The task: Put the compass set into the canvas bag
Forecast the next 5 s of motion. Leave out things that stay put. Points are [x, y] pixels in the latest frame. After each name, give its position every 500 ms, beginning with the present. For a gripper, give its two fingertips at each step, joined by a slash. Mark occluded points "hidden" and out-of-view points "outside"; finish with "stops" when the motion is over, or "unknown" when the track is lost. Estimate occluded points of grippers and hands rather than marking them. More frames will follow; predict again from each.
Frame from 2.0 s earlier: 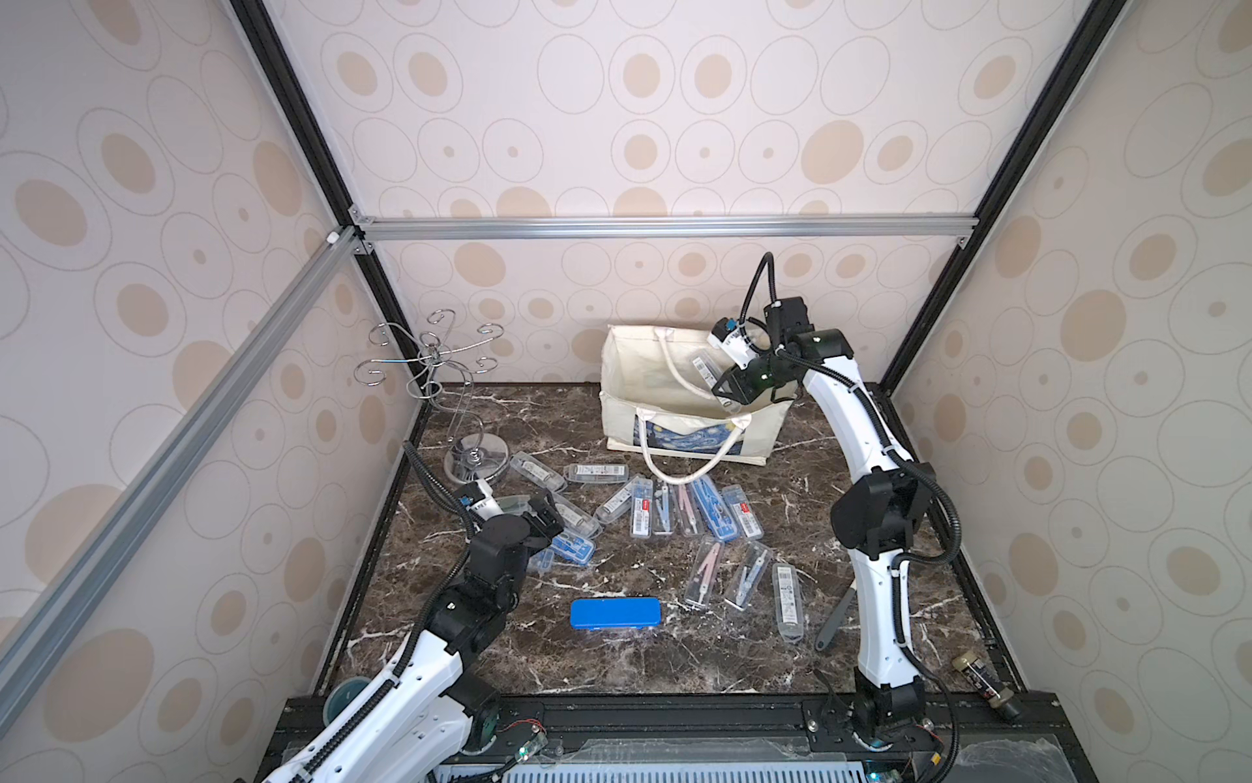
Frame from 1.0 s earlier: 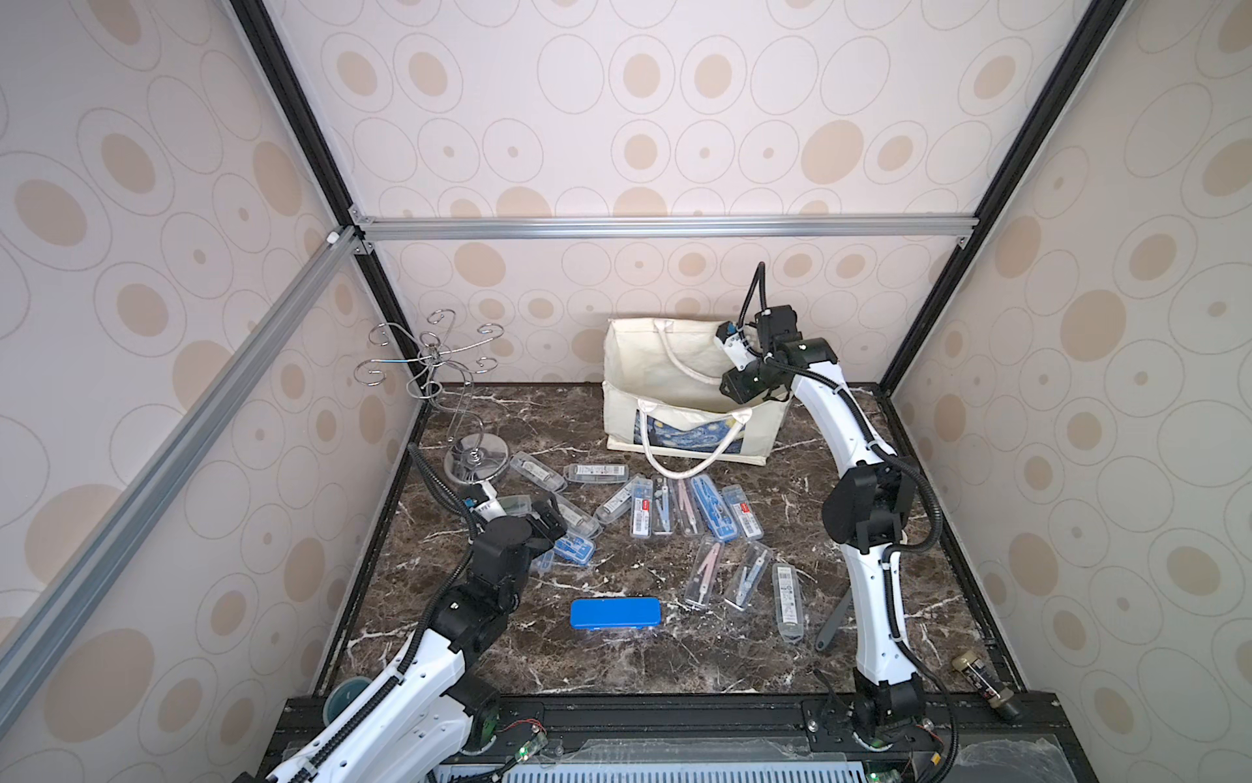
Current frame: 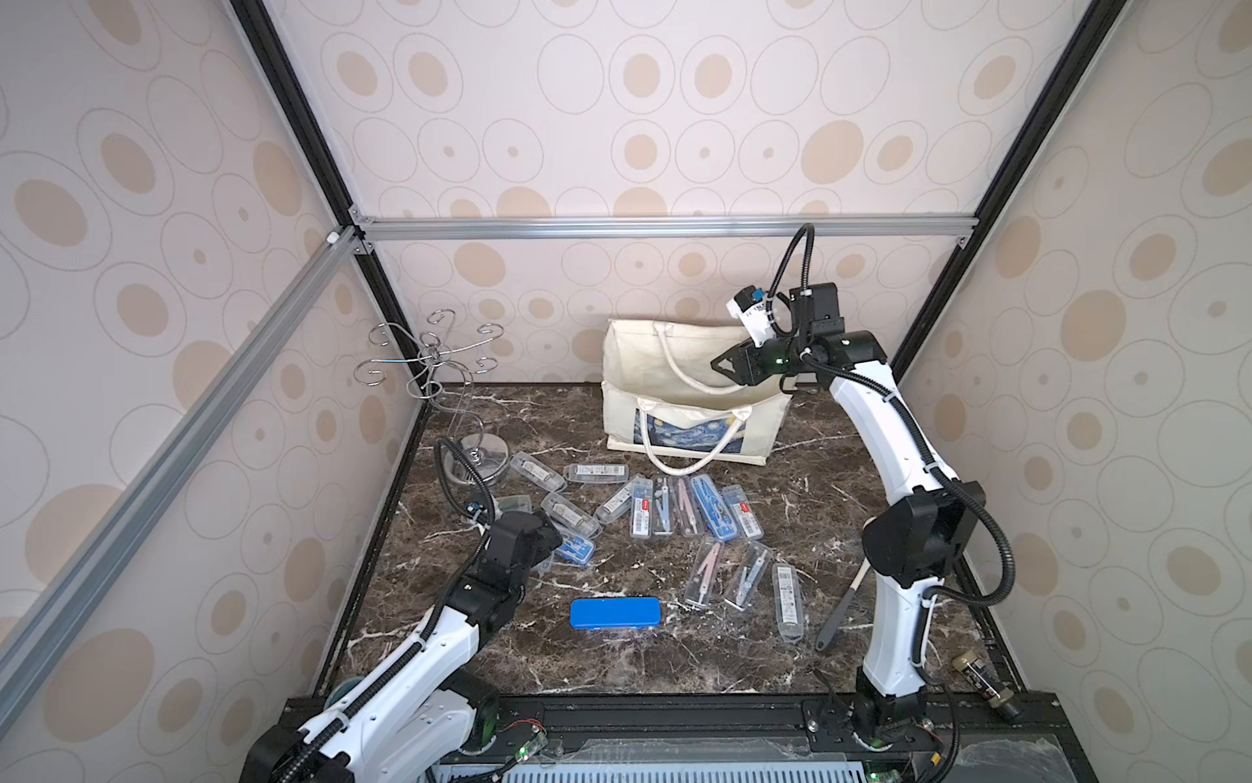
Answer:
robot's left gripper: [502, 545]/[542, 515] [483, 566]/[522, 533] [491, 571]/[526, 538] [499, 561]/[529, 533] [496, 569]/[527, 545] [504, 559]/[526, 544] [510, 557]/[528, 544] [515, 534]/[534, 522] [506, 566]/[531, 551] [514, 556]/[531, 547] [527, 547]/[543, 538]
robot's right gripper: [712, 364]/[724, 357] [700, 405]/[714, 391] [665, 476]/[678, 457] [658, 493]/[671, 475] [659, 501]/[672, 485] [657, 502]/[670, 485] [643, 511]/[655, 495] [623, 531]/[635, 520] stops

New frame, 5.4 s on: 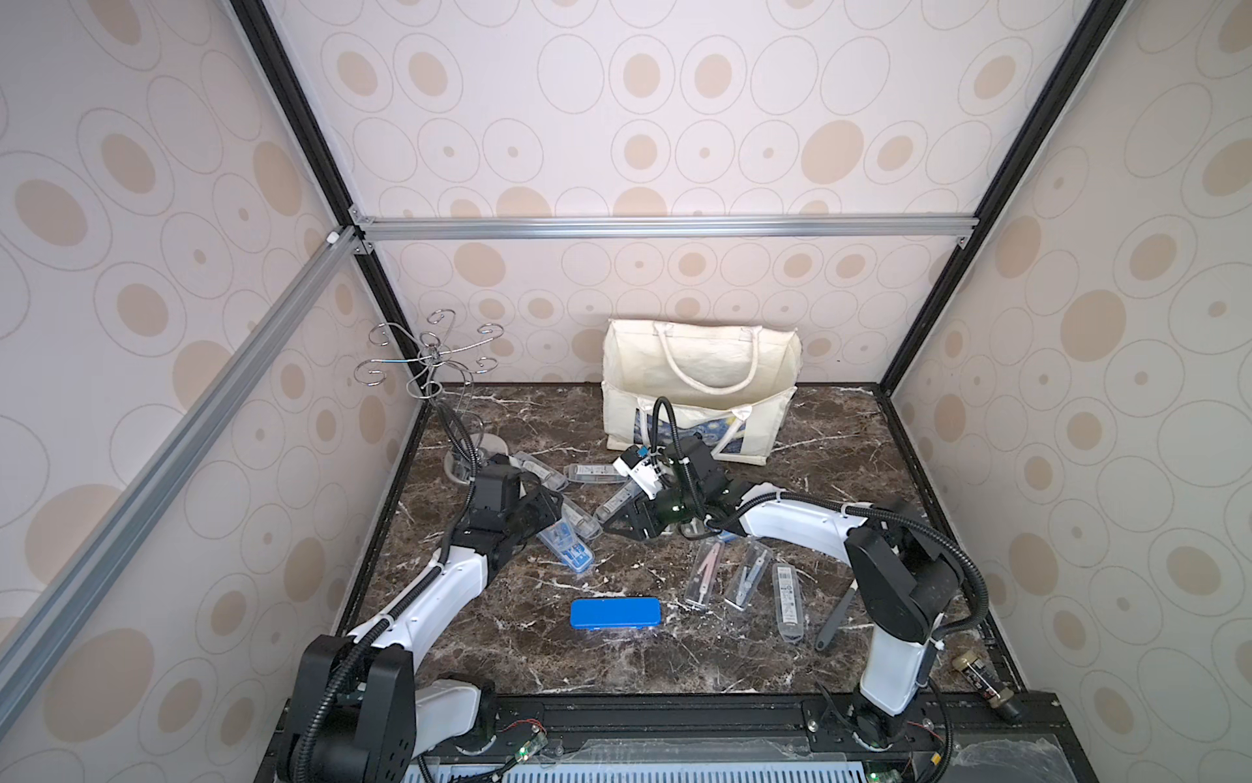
compass case with red label: hidden [563, 480] [567, 478] [567, 472] [567, 466] [639, 397] [684, 365] [690, 382] [698, 393] hidden hidden
robot's left gripper: [548, 507]/[562, 497] [570, 484]/[580, 474] [576, 480]/[586, 470] [573, 484]/[594, 463] [558, 474]/[582, 459] [542, 476]/[569, 474] [537, 492]/[564, 485] [532, 498]/[558, 490] [531, 502]/[557, 492] [530, 503]/[556, 493] [526, 512]/[553, 497]
robot's right gripper: [605, 528]/[615, 518] [581, 507]/[593, 500] [578, 506]/[587, 501] [582, 505]/[586, 503] [579, 487]/[583, 483] [634, 410]/[639, 406] [697, 379]/[701, 376] [697, 405]/[701, 401] [708, 411]/[712, 406] [702, 400]/[711, 394] [697, 380]/[709, 372]

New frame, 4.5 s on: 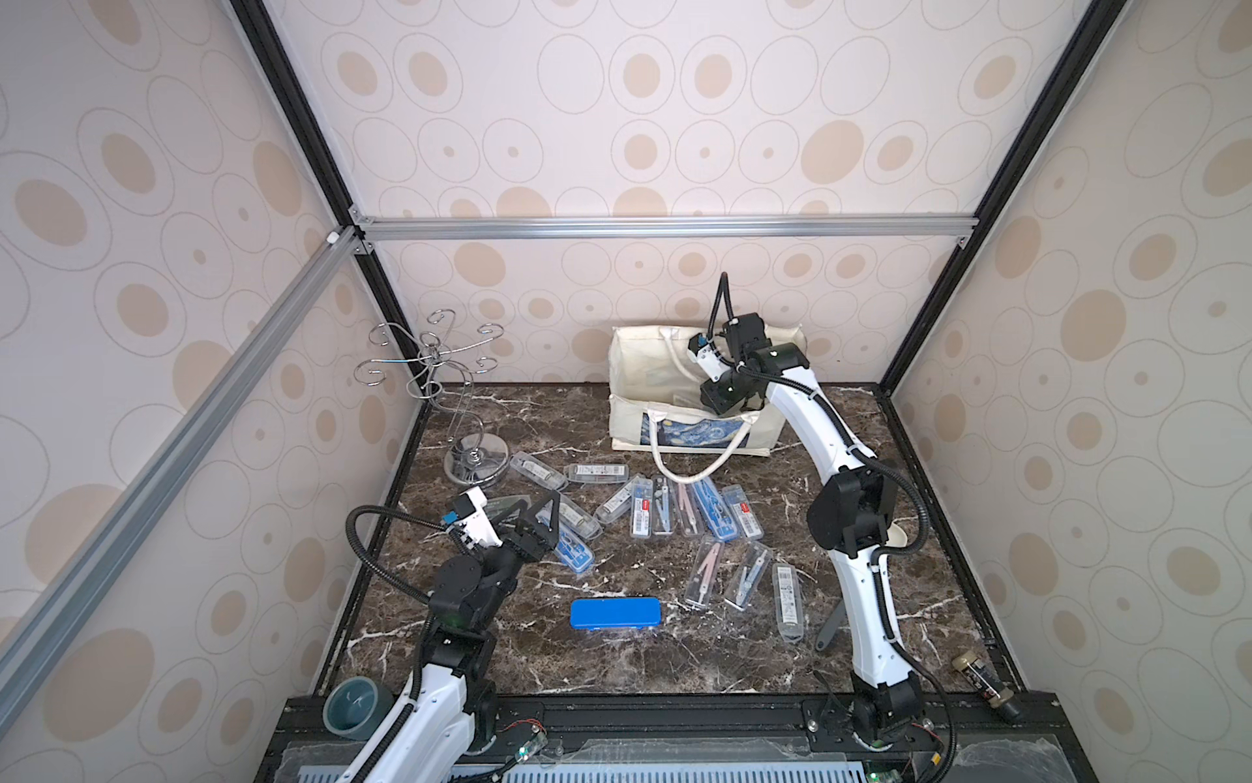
compass case with red label: [642, 509] [642, 509] [642, 509] [642, 509] [642, 509] [642, 509] [642, 509] [642, 509] [638, 506] [649, 502] [671, 500]
robot's left gripper: [530, 503]/[556, 493] [526, 512]/[553, 497] [523, 531]/[555, 506] [561, 526]/[595, 509] [602, 512]/[643, 504] [620, 520]/[658, 515] [632, 515]/[653, 512] [629, 516]/[649, 514] [630, 518]/[647, 516] [640, 513]/[657, 514] [680, 508]/[693, 514]
robot's right gripper: [702, 400]/[711, 394] [697, 380]/[709, 372] [705, 347]/[726, 337] [731, 404]/[754, 391] [772, 457]/[803, 448] [773, 490]/[804, 486] [767, 490]/[798, 487] [765, 487]/[795, 483] [761, 484]/[790, 477] [744, 491]/[768, 484] [708, 496]/[727, 490]

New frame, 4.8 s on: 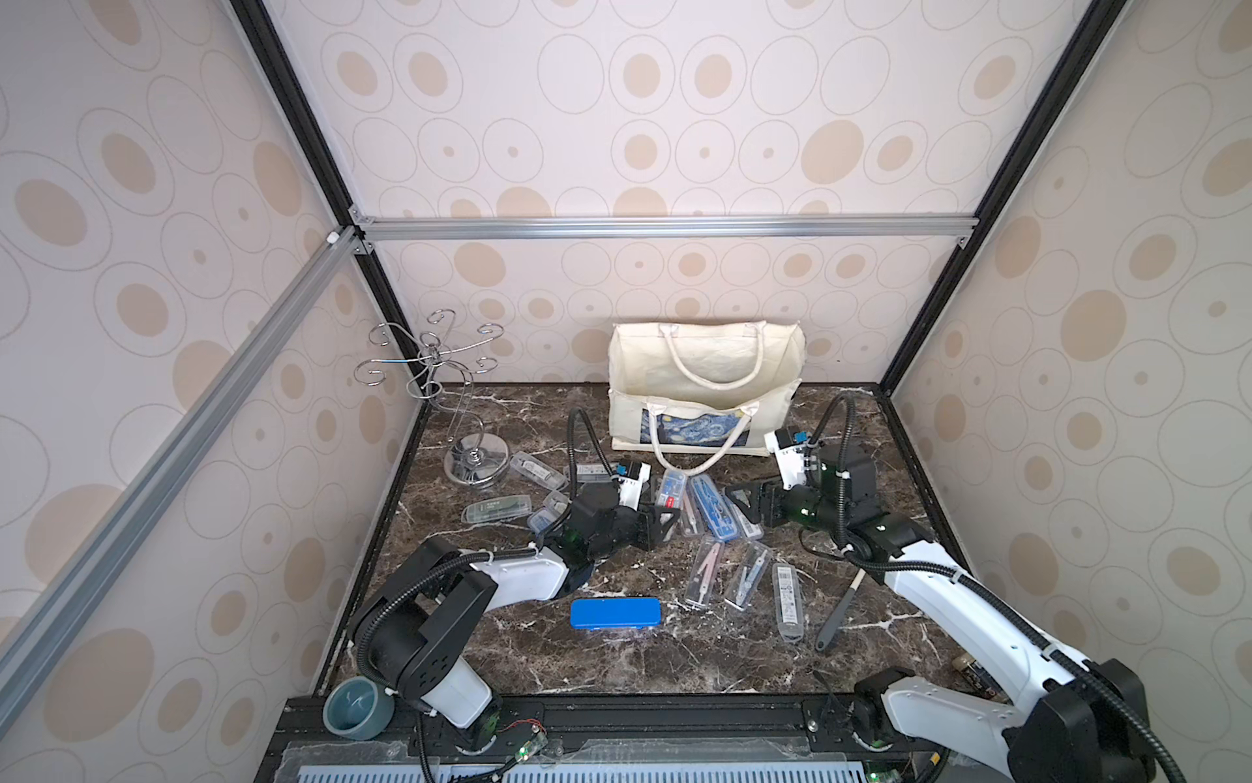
compass case with red label: [669, 501] [675, 499] [680, 497] [681, 489] [680, 460] [681, 387] [700, 384] hidden hidden hidden hidden
robot's left gripper: [666, 510]/[680, 514] [683, 508]/[695, 514] [683, 507]/[694, 513] [675, 503]/[699, 516] [656, 496]/[685, 514] [648, 502]/[678, 518] [633, 506]/[666, 520] [626, 509]/[661, 521] [615, 507]/[651, 517] [597, 511]/[639, 513] [591, 513]/[634, 510]
robot's right gripper: [726, 490]/[747, 484] [688, 488]/[707, 482] [683, 476]/[690, 474] [681, 475]/[686, 474] [683, 424]/[688, 423] [683, 344]/[688, 341] [694, 363]/[700, 361] [705, 391]/[711, 389] [705, 390]/[712, 388] [701, 387]/[713, 384] [704, 359]/[720, 354]

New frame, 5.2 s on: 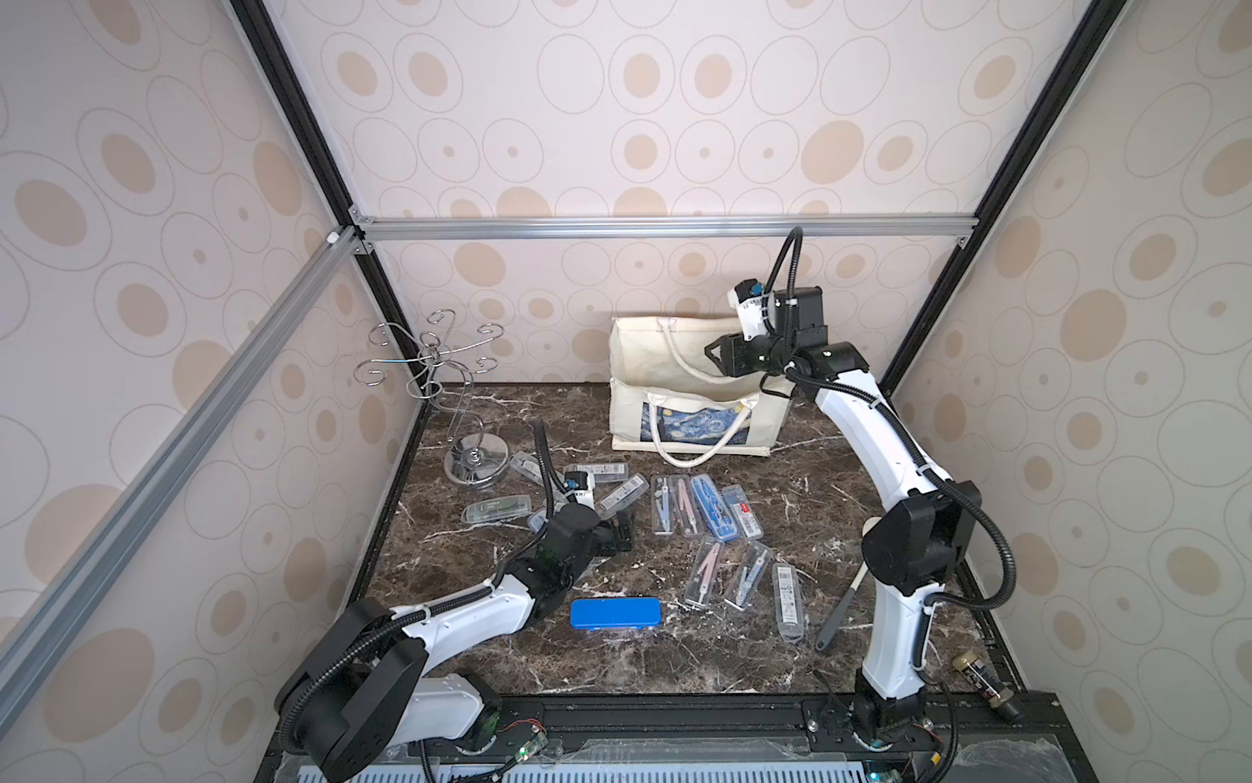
clear compass case with grey insert: [620, 499] [620, 499] [620, 497] [620, 495] [620, 493] [620, 493] [622, 491] [618, 490] [616, 480] [616, 468] [611, 467]
robot's left gripper: [588, 513]/[632, 509] [580, 515]/[625, 510] [588, 500]/[632, 504] [592, 494]/[629, 500] [609, 496]/[638, 502] [617, 498]/[641, 505] [615, 501]/[633, 507] [607, 502]/[625, 507] [610, 487]/[629, 493] [611, 474]/[629, 482] [605, 474]/[623, 482]
robot's right gripper: [706, 350]/[723, 345] [720, 390]/[737, 381] [721, 461]/[736, 448] [726, 481]/[741, 470] [727, 479]/[743, 468] [726, 480]/[742, 469] [726, 482]/[743, 471] [728, 472]/[745, 462] [707, 465]/[724, 455] [641, 442]/[658, 433] [609, 445]/[626, 439]

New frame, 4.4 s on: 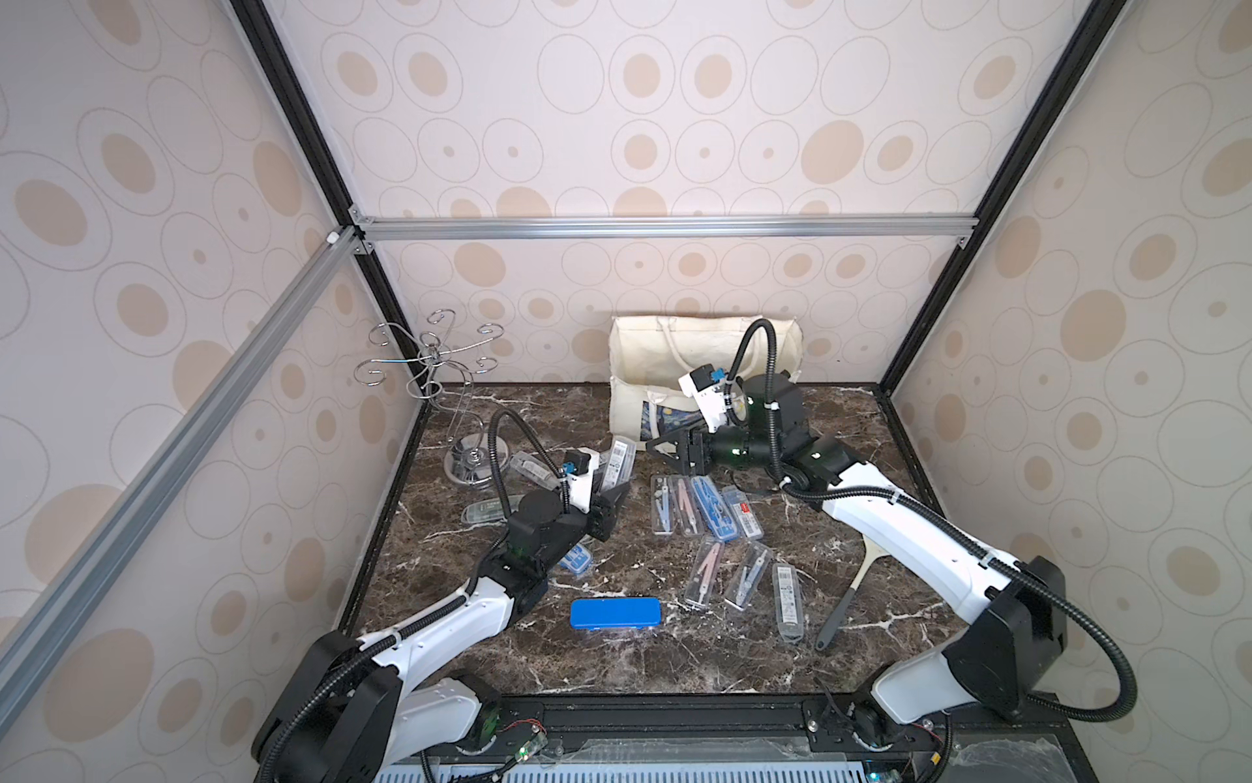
clear compass case with grey insert: [616, 468] [612, 467] [608, 466] [604, 466] [612, 439] [655, 378] [707, 361] [722, 391] hidden hidden hidden
robot's left gripper: [611, 478]/[629, 486] [605, 474]/[624, 482] [600, 474]/[619, 481] [592, 474]/[623, 484] [589, 475]/[632, 491] [589, 498]/[630, 511] [592, 510]/[632, 518] [594, 512]/[633, 518] [595, 511]/[634, 516] [574, 513]/[617, 508] [545, 528]/[589, 511]
robot's right gripper: [648, 445]/[664, 436] [613, 443]/[631, 436] [600, 450]/[610, 448] [599, 452]/[603, 451] [605, 421]/[610, 419] [656, 348]/[662, 347] [718, 327]/[724, 326] [713, 378]/[719, 376] [717, 379]/[726, 376] [714, 378]/[726, 376] [715, 346]/[733, 342]

